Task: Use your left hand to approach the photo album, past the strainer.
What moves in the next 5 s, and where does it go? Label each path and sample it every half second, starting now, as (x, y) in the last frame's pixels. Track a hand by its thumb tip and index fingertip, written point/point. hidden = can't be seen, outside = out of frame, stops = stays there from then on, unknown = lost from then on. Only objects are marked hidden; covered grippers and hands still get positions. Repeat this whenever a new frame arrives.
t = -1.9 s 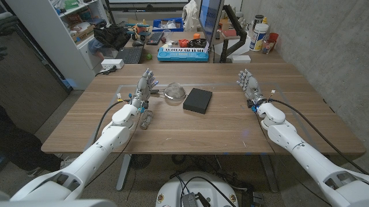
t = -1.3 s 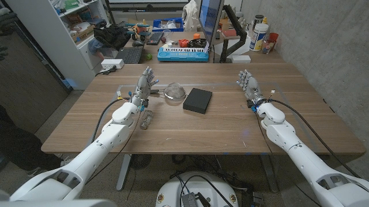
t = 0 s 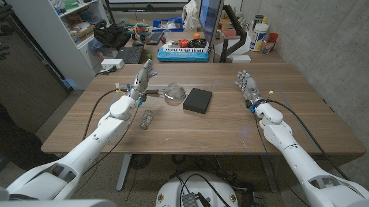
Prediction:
left five-fingered robot hand: (149, 67)/(149, 60) (149, 64)/(151, 56) (150, 60)/(152, 53) (152, 57)/(154, 50) (154, 53)/(156, 47) (156, 50)/(159, 44) (159, 47)/(163, 41) (164, 46)/(166, 40) (168, 44)/(169, 39) (172, 44)/(172, 39) (176, 44)/(176, 38)
right five-fingered robot hand: (244, 80)/(244, 71) (243, 80)/(243, 71) (242, 79)/(242, 70) (242, 78)/(242, 70) (241, 78)/(241, 69) (241, 76)/(241, 67) (241, 75)/(240, 66) stops

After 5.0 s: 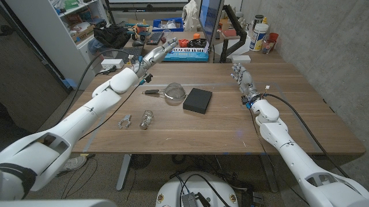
left five-fingered robot hand: (176, 44)/(176, 38) (179, 44)/(180, 38) (183, 44)/(184, 38) (186, 45)/(187, 39) (189, 46)/(190, 40) (192, 48)/(194, 41) (195, 52)/(197, 44) (198, 56)/(199, 47) (199, 59)/(201, 51) (200, 62)/(202, 53) (201, 64)/(203, 56)

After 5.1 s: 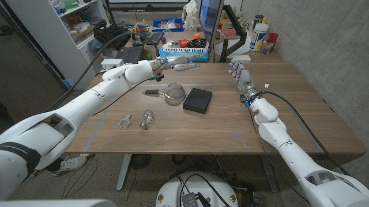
left five-fingered robot hand: (201, 65)/(203, 56) (201, 68)/(203, 59) (201, 70)/(204, 61) (201, 72)/(204, 64) (201, 74)/(204, 66) (201, 76)/(204, 68) (201, 78)/(204, 70) (201, 80)/(203, 73) (201, 82)/(203, 76) (201, 83)/(203, 78) (201, 85)/(202, 81)

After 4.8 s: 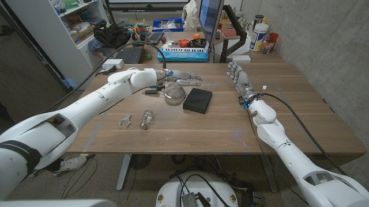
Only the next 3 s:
left five-fingered robot hand: (201, 85)/(202, 80) (201, 86)/(202, 82) (201, 87)/(202, 83) (200, 89)/(201, 85) (199, 90)/(201, 86) stops

